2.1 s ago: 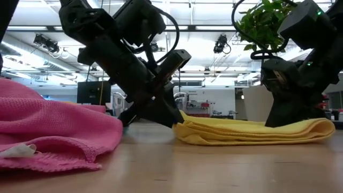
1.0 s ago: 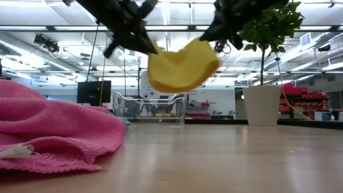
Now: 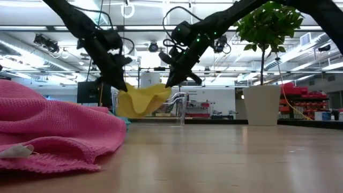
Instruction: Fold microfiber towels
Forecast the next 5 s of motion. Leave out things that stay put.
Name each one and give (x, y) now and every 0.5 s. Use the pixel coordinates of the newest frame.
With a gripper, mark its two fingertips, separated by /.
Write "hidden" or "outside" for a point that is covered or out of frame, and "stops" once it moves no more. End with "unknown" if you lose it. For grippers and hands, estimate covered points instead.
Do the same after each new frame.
yellow towel: (142, 100) (147, 110) (152, 118) stops
orange towel: hidden hidden hidden hidden hidden hidden hidden (91, 84) (155, 63) (214, 115) (214, 120)
robot's left gripper: (127, 92)/(127, 92) (133, 102)/(134, 101) (135, 93)/(140, 91) (144, 68)/(145, 68) (97, 66)/(98, 64) (71, 97)/(64, 99) (67, 108)/(66, 108) (106, 33)/(106, 33) outside (219, 81)/(220, 81) (213, 100)/(214, 99)
robot's right gripper: (166, 88)/(166, 88) (170, 95)/(171, 95) (172, 89)/(179, 92) (179, 66)/(185, 69) (192, 48)/(195, 56) (200, 57)/(203, 69) (196, 19)/(202, 35) outside outside (307, 49)/(298, 60) (285, 99)/(274, 100)

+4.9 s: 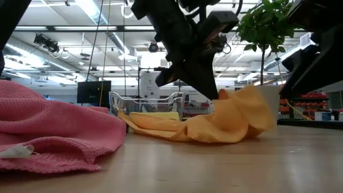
orange towel: (214, 120) (211, 122) (209, 122) (212, 119) (214, 116) (215, 115) (215, 115) (215, 115) (209, 111) (203, 110) (208, 118)
robot's left gripper: (214, 99)/(215, 98) (209, 102)/(210, 101) (203, 104)/(204, 104) (204, 104)/(205, 104) (186, 107)/(192, 105) (209, 73)/(222, 69) (212, 136)/(223, 147) (215, 141)/(216, 141) outside (169, 56)/(170, 56) (170, 81)/(171, 81)
robot's right gripper: (294, 93)/(281, 97) (245, 106)/(242, 101) (247, 104)/(242, 96) (244, 115)/(239, 107) (246, 101)/(246, 101) (245, 109)/(245, 109) (248, 111)/(248, 111) (261, 117)/(261, 117) (298, 22)/(298, 22) (281, 72)/(280, 76) (282, 78)/(288, 99)

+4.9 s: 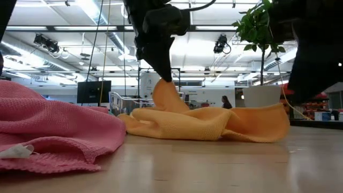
orange towel: (206, 121) (213, 105) (220, 89) (231, 60) (222, 59) (232, 81) (244, 73) (236, 68) (226, 58) (240, 76) (263, 104)
robot's left gripper: (170, 81)/(170, 81) (172, 81)/(172, 80) (170, 50)/(170, 49) outside outside (145, 10)/(145, 9) (154, 6)/(154, 5) outside outside (169, 14)/(169, 13) (199, 33)/(200, 32)
robot's right gripper: (292, 88)/(296, 102) (265, 116)/(274, 124) (288, 53)/(288, 53) outside outside outside outside outside outside outside outside

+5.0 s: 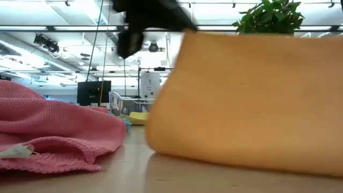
orange towel: (263, 104) (263, 116) (264, 128) (265, 139) stops
robot's left gripper: (199, 33)/(200, 32) (201, 98)/(201, 98) (198, 108)/(199, 108) (196, 100)/(202, 95) (198, 103)/(202, 97) (185, 116)/(200, 105) (186, 126)/(204, 112) (189, 124)/(203, 113) (190, 123)/(202, 114) (193, 129)/(201, 123) (198, 123)/(201, 121)

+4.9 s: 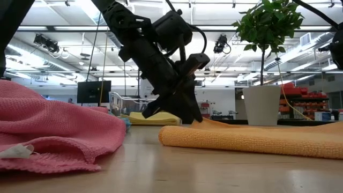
orange towel: (265, 139) (263, 134) (263, 131) (269, 130) (272, 135) (272, 137) (272, 137) (272, 137) (272, 137) (269, 133) (263, 136)
robot's left gripper: (197, 124)/(201, 120) (211, 98)/(211, 98) (217, 91)/(218, 91) (219, 97)/(220, 96) (207, 106)/(215, 95) (199, 117)/(208, 107) (181, 129)/(191, 121) (185, 128)/(195, 120) (189, 123)/(190, 123) (196, 95)/(197, 94) (176, 100)/(176, 99)

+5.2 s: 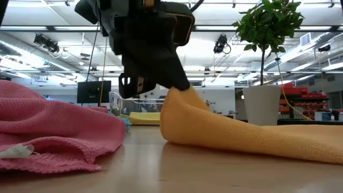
orange towel: (263, 136) (263, 136) (263, 136) (264, 133) (267, 82) (253, 60) (253, 118) (253, 139) (250, 146) (249, 149) (249, 149)
pink towel: (53, 131) (53, 131) (53, 131) (53, 131) (53, 131) (53, 131) (53, 131) (51, 133) (49, 137) stops
robot's left gripper: (187, 91)/(187, 90) (189, 93)/(189, 92) (189, 93)/(189, 92) (187, 91)/(187, 91) (196, 11)/(196, 11) (186, 35)/(186, 35) (157, 117)/(157, 117) (136, 138)/(136, 137) (161, 97)/(170, 75) (176, 113)/(179, 102) (167, 120)/(177, 111)
robot's right gripper: outside outside outside outside outside (317, 22)/(317, 22) outside outside outside outside outside

